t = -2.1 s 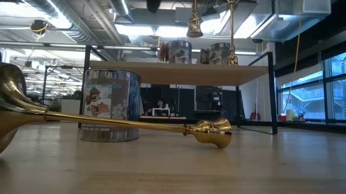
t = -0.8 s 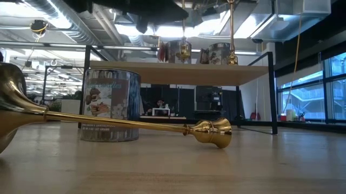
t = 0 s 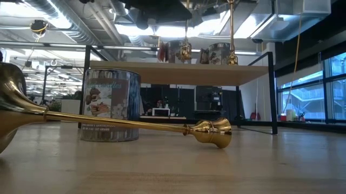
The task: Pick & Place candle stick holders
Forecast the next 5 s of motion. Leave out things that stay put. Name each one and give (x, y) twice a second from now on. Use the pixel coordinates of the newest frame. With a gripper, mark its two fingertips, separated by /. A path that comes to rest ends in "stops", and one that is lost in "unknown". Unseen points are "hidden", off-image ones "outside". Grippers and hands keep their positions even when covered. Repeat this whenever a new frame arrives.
robot's left gripper: (190, 17)/(190, 16) (184, 23)/(185, 23) (186, 23)/(186, 23) (185, 27)/(185, 27) (184, 28)/(186, 27) (184, 28)/(187, 26) (182, 27)/(187, 24) (177, 23)/(183, 19) (168, 13)/(175, 10) outside outside

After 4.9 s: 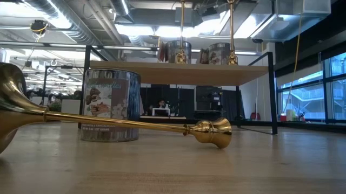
robot's left gripper: outside outside outside outside outside outside outside outside (122, 41)/(121, 37) (111, 60)/(108, 56) (116, 63)/(118, 56)

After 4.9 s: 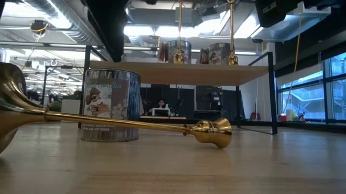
silver candle tin with label: (111, 105) (111, 105) (111, 105) (117, 105) (123, 105) (129, 105) (133, 105) (137, 105) stops
robot's left gripper: (118, 62)/(119, 57) (116, 64)/(123, 57) (110, 70)/(129, 62) (105, 89)/(120, 88) (115, 73)/(130, 68) (120, 81)/(134, 78) (126, 75)/(141, 68) (129, 82)/(146, 74) (134, 76)/(149, 65) (133, 76)/(148, 65) (133, 76)/(146, 64)

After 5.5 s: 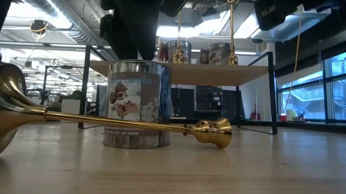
silver candle tin with label: (138, 104) (141, 103) (144, 103) (145, 103) (146, 103) (148, 103) (147, 104) (145, 104) stops
gold candlestick holder: (103, 120) (108, 121) (113, 123) (115, 124) (118, 125) (116, 124) (112, 123) (110, 122) (107, 121) stops
robot's left gripper: (134, 76)/(147, 62) (140, 73)/(152, 53) (139, 67)/(144, 49) (145, 73)/(151, 58) (149, 84)/(156, 77) (149, 90)/(153, 88) (148, 75)/(148, 68) (156, 69)/(158, 64) (154, 76)/(156, 75) (160, 69)/(162, 67) (152, 78)/(156, 78)

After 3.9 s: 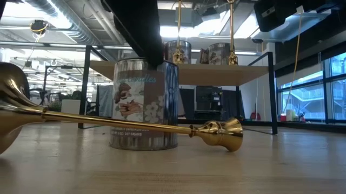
robot's left gripper: (156, 71)/(159, 67) (156, 76)/(157, 77) (153, 75)/(157, 77) (148, 81)/(151, 84) (150, 76)/(154, 83) (148, 71)/(169, 76) (140, 80)/(163, 86) (147, 65)/(173, 63) (148, 68)/(176, 58) (152, 66)/(175, 61) (144, 74)/(168, 71)

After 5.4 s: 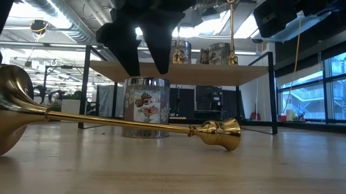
silver candle tin with label: (146, 107) (138, 106) (131, 106) (131, 106) (131, 106) (133, 106) (135, 106) stops
robot's left gripper: (138, 82)/(163, 77) (133, 84)/(161, 74) (147, 46)/(176, 23) (142, 55)/(145, 44) (160, 51)/(135, 33) (168, 50)/(146, 31) (145, 79)/(117, 81) (149, 79)/(124, 82) (154, 78)/(129, 82) (154, 79)/(132, 83) (157, 79)/(132, 82)

